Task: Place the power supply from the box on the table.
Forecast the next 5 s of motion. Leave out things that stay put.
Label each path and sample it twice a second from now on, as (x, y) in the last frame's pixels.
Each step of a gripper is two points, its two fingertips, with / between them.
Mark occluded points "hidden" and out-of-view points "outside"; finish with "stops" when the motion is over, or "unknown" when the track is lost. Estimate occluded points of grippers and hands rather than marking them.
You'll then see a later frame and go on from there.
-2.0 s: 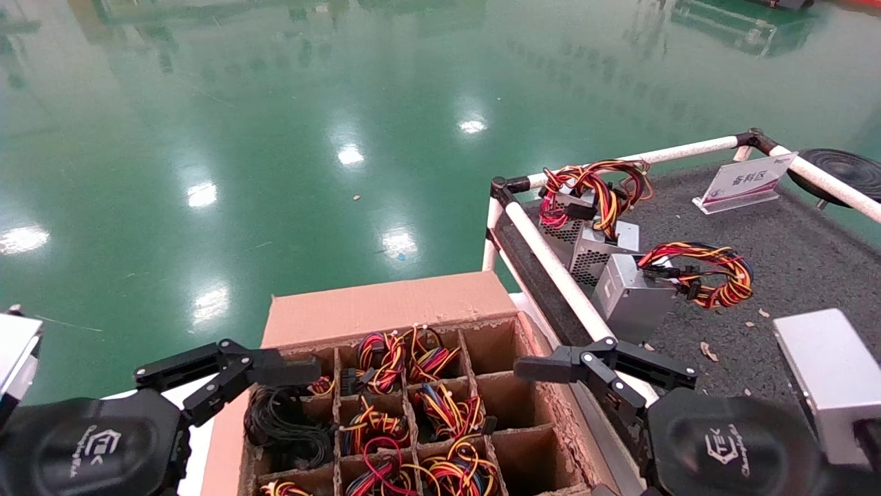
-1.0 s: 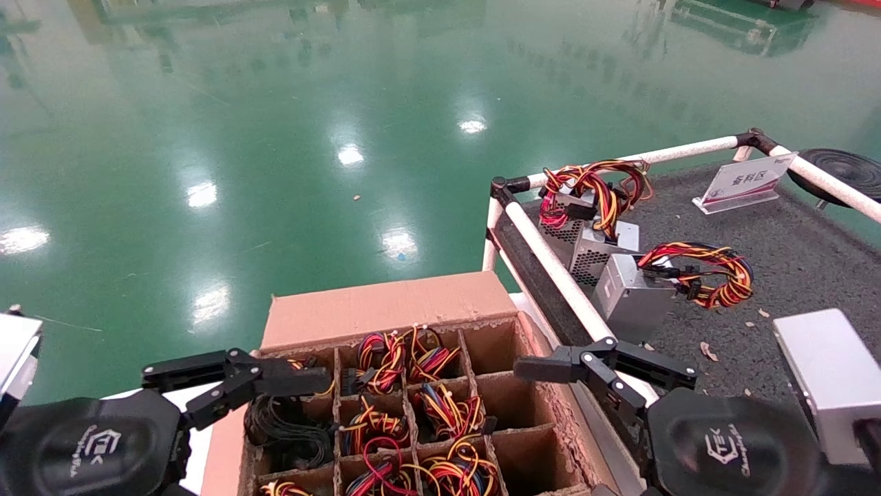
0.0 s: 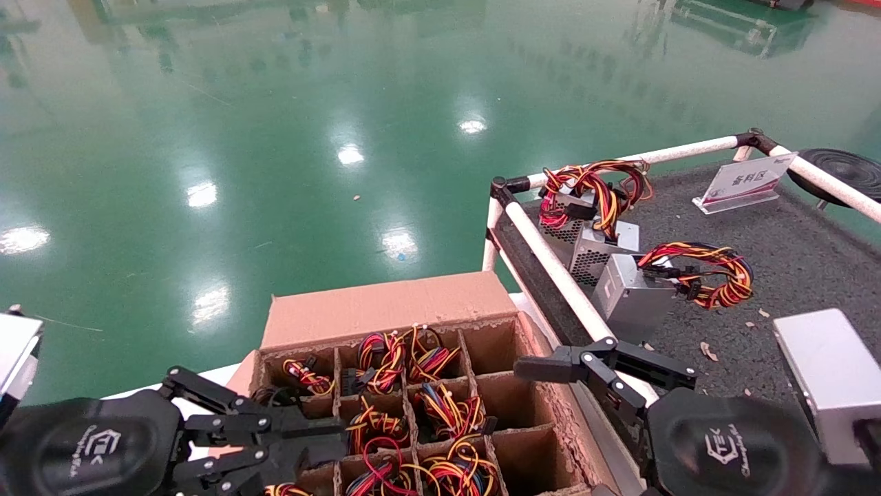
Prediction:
silver power supply with colored cables: (457, 478) (457, 478) (457, 478) (457, 478) (457, 478) (457, 478) (457, 478) (457, 478) (457, 478) (459, 466) (468, 386)
left gripper: (346, 430)/(346, 446) (342, 414)/(343, 465) (339, 399)/(340, 484) (334, 389)/(333, 493) (328, 382)/(324, 494) (323, 375)/(315, 495) stops
right gripper: (515, 368)/(530, 495) (529, 407)/(544, 495) (543, 447)/(559, 495) (533, 458)/(544, 495) (506, 449)/(511, 495) (479, 440)/(477, 495) (465, 443)/(461, 493) (459, 454)/(456, 488) (454, 465)/(451, 483) (454, 427)/(450, 438) (470, 294)/(465, 307)

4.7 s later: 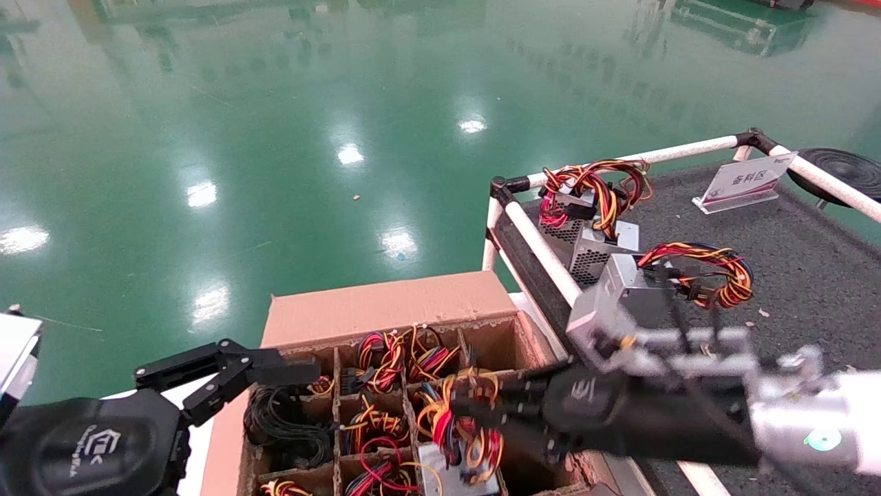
silver power supply with colored cables: (460, 457) (474, 339) (533, 223) (641, 238) (749, 253) (762, 292) (766, 327) (736, 318) (706, 319) (687, 322) (686, 325)
right gripper: (456, 398)/(452, 409) (479, 225)/(474, 238) (549, 54)/(542, 66) (696, 39)/(695, 54) (842, 25)/(848, 41) (863, 128)/(867, 143) (835, 181)/(831, 194) (785, 203)/(779, 215) (730, 210)/(724, 221) (690, 224)/(685, 234) (689, 238)/(682, 249)

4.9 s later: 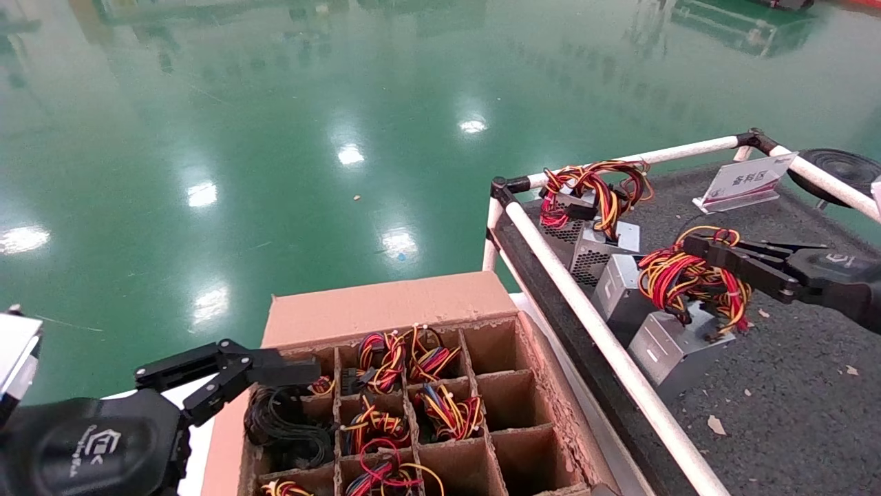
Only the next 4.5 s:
silver power supply with colored cables: (686, 325) (687, 325) (695, 333) (706, 344) stops
right gripper: (688, 238)/(683, 248) (694, 236)/(681, 254) (707, 223)/(681, 246) (718, 206)/(680, 234) (709, 208)/(672, 240) (661, 233)/(628, 287) (613, 257)/(585, 335) (559, 303)/(540, 415) (505, 384)/(522, 495) (512, 371)/(529, 495)

